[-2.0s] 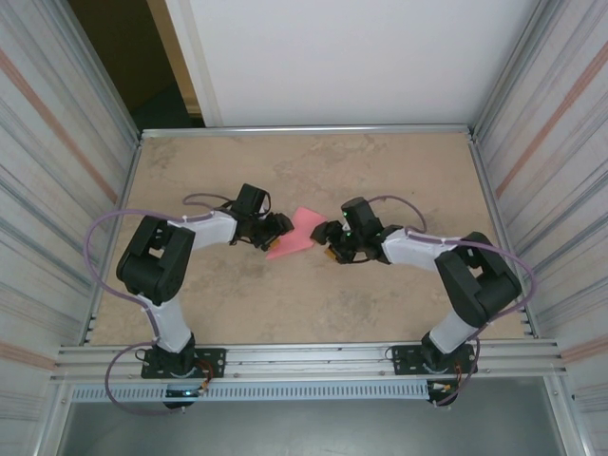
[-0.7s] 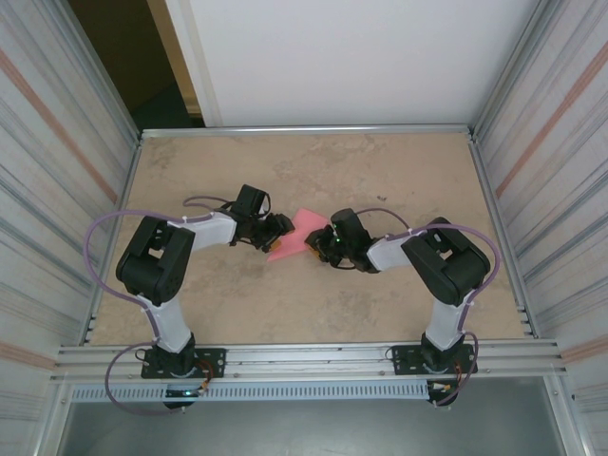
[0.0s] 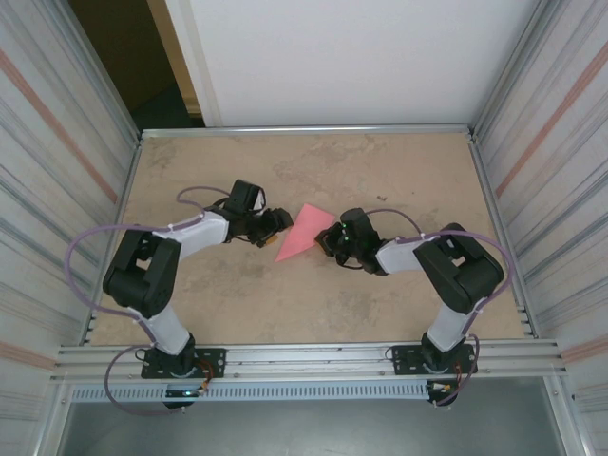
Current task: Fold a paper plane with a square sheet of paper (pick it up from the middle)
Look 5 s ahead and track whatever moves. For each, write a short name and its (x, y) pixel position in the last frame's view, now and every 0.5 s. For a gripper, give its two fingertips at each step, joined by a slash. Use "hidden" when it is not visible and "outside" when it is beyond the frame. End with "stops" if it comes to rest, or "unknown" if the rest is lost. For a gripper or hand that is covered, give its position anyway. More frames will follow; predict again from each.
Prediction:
pink folded paper: (307, 231) (325, 228) (333, 231) (334, 233) (336, 235) (337, 237) (337, 240) stops
robot's left gripper: (278, 236)/(292, 226) (295, 235)/(312, 239) (313, 242)/(326, 256) (321, 241)/(330, 254) (323, 244)/(329, 252) (325, 247)/(328, 252) (325, 254)/(327, 256) (326, 250)/(328, 251) (329, 254)/(330, 254) stops
robot's right gripper: (317, 239)/(317, 239) (334, 233)/(334, 233) (342, 233)/(342, 233) (341, 234)/(341, 234) (339, 232)/(341, 237) (346, 222)/(355, 240) (359, 224)/(369, 241) (357, 234)/(371, 247) (342, 238)/(358, 249) (337, 241)/(352, 251) (337, 242)/(352, 251)

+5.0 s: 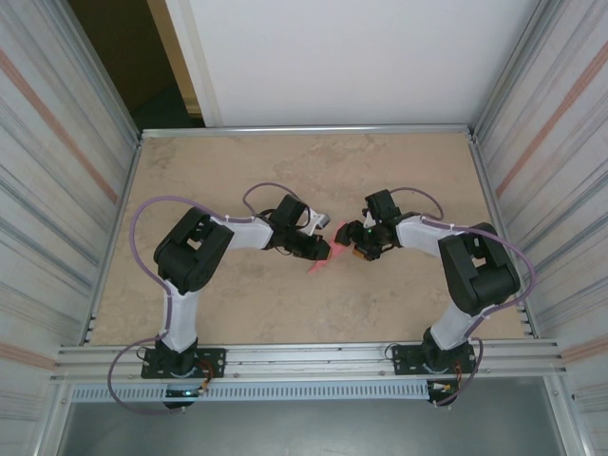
robot's left gripper: (329, 257)/(331, 257) (328, 256)/(331, 257) (323, 256)/(328, 257) (320, 261)/(323, 261) stops
robot's right gripper: (337, 242)/(352, 251) (337, 242)/(352, 252) (337, 242)/(352, 251) (337, 243)/(352, 252) (338, 245)/(353, 253) (339, 246)/(353, 254) (332, 244)/(353, 251) (335, 246)/(354, 252) (335, 248)/(354, 253) (340, 234)/(358, 241) (328, 241)/(332, 242)

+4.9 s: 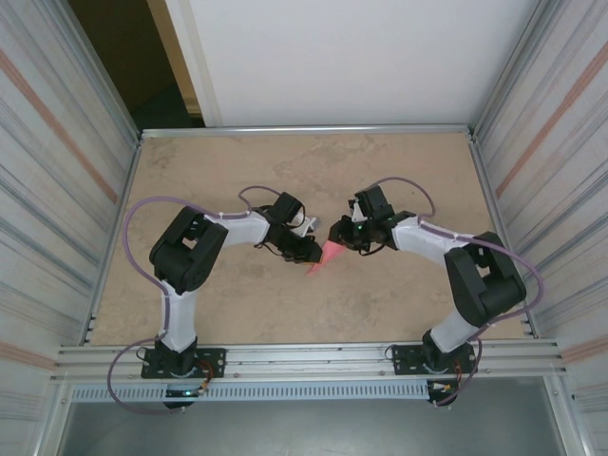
robot's left gripper: (318, 263)/(321, 263) (318, 263)/(321, 263) (318, 263)/(321, 263) (318, 263)/(321, 263) (316, 262)/(320, 261) (310, 248)/(315, 248) (322, 258)/(323, 258) (321, 261)/(322, 261) (321, 262)/(322, 262) (322, 260)/(323, 260) (317, 267)/(318, 267)

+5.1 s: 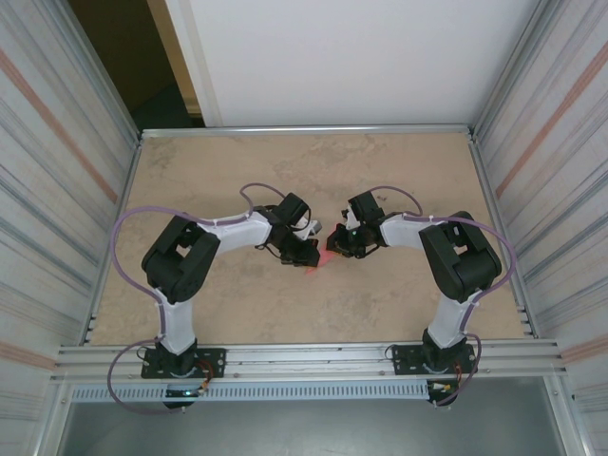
robot's left gripper: (317, 267)/(318, 267) (317, 269)/(318, 269) (317, 270)/(318, 270) (320, 263)/(321, 263) (317, 266)/(318, 266) (313, 269)/(314, 269) (299, 286)/(300, 286) (311, 259)/(312, 259) (313, 264)/(313, 264) stops

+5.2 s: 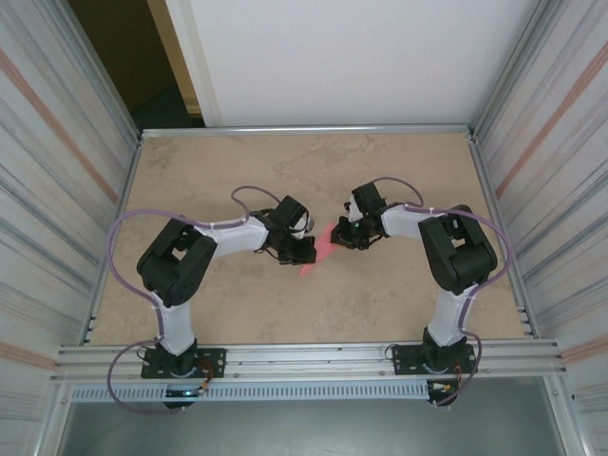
robot's left gripper: (314, 262)/(315, 262) (322, 253)/(322, 253) (319, 257)/(320, 257) (320, 256)/(320, 256) (320, 257)/(320, 257) (324, 253)/(324, 253) (327, 252)/(328, 252) (306, 273)/(308, 273) (278, 243)/(289, 240) (235, 237)/(258, 227) (233, 240)/(257, 231)
robot's right gripper: (332, 242)/(334, 242) (331, 241)/(332, 242) (342, 234)/(343, 235) (364, 216)/(365, 217) (330, 238)/(330, 238) (330, 241)/(330, 241) (331, 240)/(331, 240) (332, 239)/(332, 239) (322, 229)/(333, 232) (319, 232)/(340, 239) (325, 237)/(338, 243)

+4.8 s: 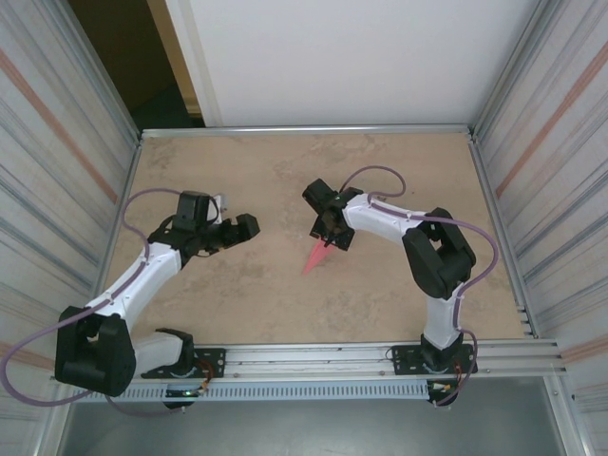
pink folded paper: (326, 242) (324, 241) (323, 238) (275, 221) (281, 242) (294, 242) stops
robot's left gripper: (233, 238)/(257, 229) (233, 240)/(258, 231) (230, 240)/(254, 229) (219, 244)/(240, 228) (233, 251)/(250, 236) (262, 257)/(276, 246) (279, 241)/(284, 237) (282, 241)/(283, 241) stops
robot's right gripper: (321, 235)/(339, 242) (332, 243)/(337, 245) (330, 231)/(330, 231) (286, 216)/(286, 216) (293, 236)/(293, 236) (304, 238)/(304, 238) (305, 239)/(306, 239) (306, 239)/(312, 241) (299, 240)/(316, 242) (283, 249)/(300, 250) (286, 253)/(298, 254)

